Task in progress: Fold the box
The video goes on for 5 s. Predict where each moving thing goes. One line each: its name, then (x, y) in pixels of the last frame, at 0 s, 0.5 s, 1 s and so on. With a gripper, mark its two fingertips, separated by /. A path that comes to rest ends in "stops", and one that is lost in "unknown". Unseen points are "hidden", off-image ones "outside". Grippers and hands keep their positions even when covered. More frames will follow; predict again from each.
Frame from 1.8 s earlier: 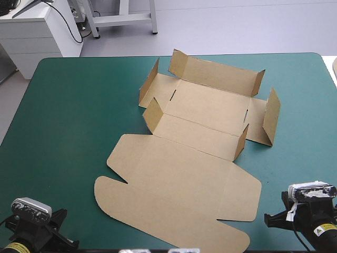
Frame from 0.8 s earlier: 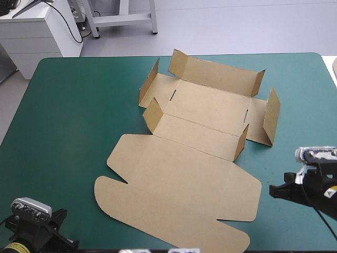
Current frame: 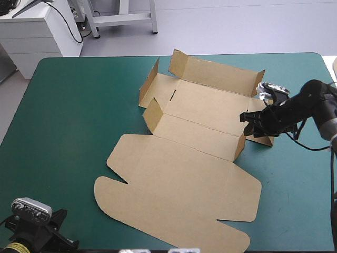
brown cardboard box: (191, 152) (191, 152) (188, 156) (196, 158) (186, 160) (164, 169) (164, 179) stops
left gripper: (45, 210)/(64, 210) (45, 210)/(64, 210) (45, 210)/(64, 210) (45, 210)/(64, 210) (45, 210)/(64, 210) (45, 210)/(65, 210) (45, 210)/(65, 210) (45, 210)/(65, 210) (45, 210)/(65, 210) (48, 199)/(69, 199) (55, 184)/(76, 185)
right gripper: (245, 133)/(261, 135) (243, 138)/(250, 139) (235, 133)/(239, 133) (228, 117)/(230, 115) (206, 109)/(208, 107) (178, 118)/(178, 115) (174, 125)/(174, 122) (175, 130)/(178, 114) (212, 107)/(225, 93) (255, 137)/(275, 128) (291, 169)/(316, 164)

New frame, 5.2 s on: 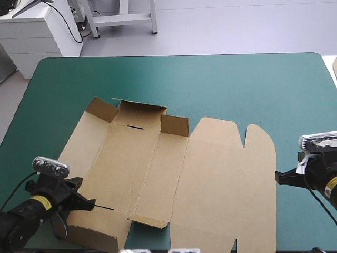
brown cardboard box: (164, 179) (164, 179) (164, 179) (164, 179) (164, 179) (164, 179) (165, 179) (165, 179) (168, 179) (172, 179) (190, 169)
left gripper: (60, 177)/(81, 179) (70, 150)/(85, 165) (68, 143)/(77, 153) (58, 147)/(61, 143) (57, 155)/(58, 145) (65, 164)/(68, 159) (71, 169)/(74, 166) (75, 170)/(78, 168) (84, 160)/(86, 161) (95, 147)/(96, 149) (131, 111)/(132, 113)

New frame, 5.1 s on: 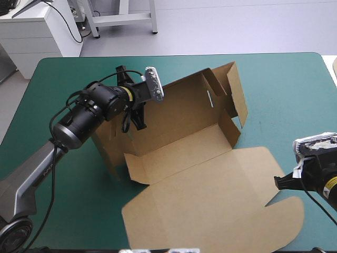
brown cardboard box: (195, 167) (199, 170) (209, 163) (210, 163) (216, 164) (217, 166) (214, 167) (212, 167) stops
left gripper: (141, 101)/(142, 104) (174, 101)/(174, 104) (183, 100)/(183, 103) (190, 104)/(190, 107) (196, 109)/(196, 112) (198, 111)/(198, 114) (198, 110)/(198, 114) stops
right gripper: (294, 175)/(319, 170) (294, 175)/(319, 170) (275, 116)/(298, 110) (282, 92)/(300, 87) (279, 84)/(291, 82) (279, 94)/(287, 92) (286, 101)/(291, 99) (282, 110)/(286, 109) (274, 121)/(278, 119) (267, 131)/(270, 130) (265, 133)/(270, 131)

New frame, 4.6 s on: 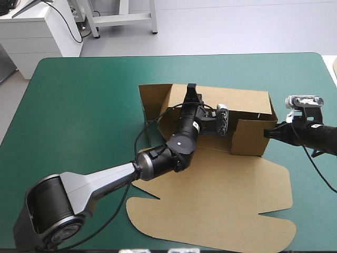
brown cardboard box: (211, 167) (211, 167) (211, 167) (212, 166) (214, 165) (212, 166) (211, 167) (210, 168) (211, 170) (207, 172) (203, 170)
left gripper: (201, 109)/(201, 112) (201, 109)/(201, 112) (201, 109)/(201, 112) (201, 109)/(201, 112) (202, 111)/(202, 115) (212, 121)/(211, 132) (222, 132)/(219, 148) (223, 132)/(220, 155) (185, 86)/(186, 118) (84, 68)/(104, 81) (45, 80)/(66, 92)
right gripper: (265, 133)/(269, 132) (265, 133)/(271, 131) (265, 132)/(273, 130) (262, 126)/(269, 124) (258, 118)/(262, 116) (255, 117)/(259, 116) (252, 117)/(257, 116) (250, 117)/(254, 116) (249, 119)/(254, 118) (247, 122)/(252, 121) (240, 116)/(244, 115)

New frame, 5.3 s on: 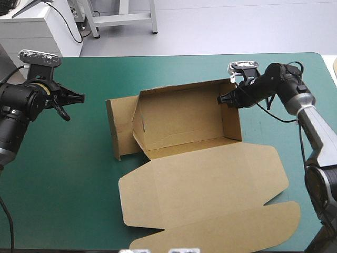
brown cardboard box: (201, 170) (192, 163) (191, 158) (191, 157) (198, 158) (207, 139) (213, 128) (208, 127) (202, 127) (198, 129) (197, 135)
left gripper: (48, 99)/(68, 120) (49, 102)/(68, 121) (51, 103)/(69, 122) (52, 103)/(69, 122) (53, 101)/(71, 120) (71, 91)/(86, 96) (107, 73)/(120, 80) (120, 75)/(129, 80) (128, 81)/(134, 83) (136, 88)/(138, 87) (140, 97)/(145, 95)
right gripper: (230, 106)/(235, 106) (228, 108)/(234, 108) (226, 96)/(235, 97) (225, 110)/(233, 108) (228, 108)/(235, 106) (246, 88)/(252, 87) (256, 75)/(262, 74) (250, 74)/(256, 73) (242, 75)/(248, 74) (236, 76)/(241, 75) (233, 80)/(238, 79)

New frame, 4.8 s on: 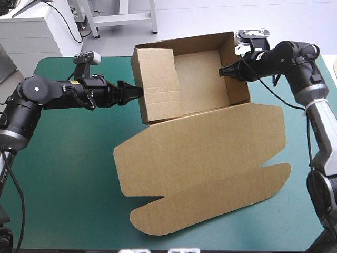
brown cardboard box: (202, 134) (190, 136) (182, 140) (180, 146) (177, 155) (174, 166) (182, 173) stops
left gripper: (140, 93)/(142, 92) (140, 103)/(148, 99) (130, 96)/(138, 90) (119, 103)/(127, 100) (119, 109)/(125, 107) (124, 114)/(130, 113) (135, 122)/(141, 122) (137, 122)/(145, 122) (132, 116)/(153, 117) (103, 105)/(125, 106) (74, 94)/(97, 95)
right gripper: (237, 78)/(243, 77) (226, 82)/(231, 82) (217, 84)/(223, 83) (208, 87)/(214, 86) (208, 98)/(214, 97) (214, 114)/(220, 114) (222, 124)/(228, 124) (217, 126)/(229, 125) (215, 118)/(234, 116) (216, 120)/(232, 118) (216, 122)/(229, 120)

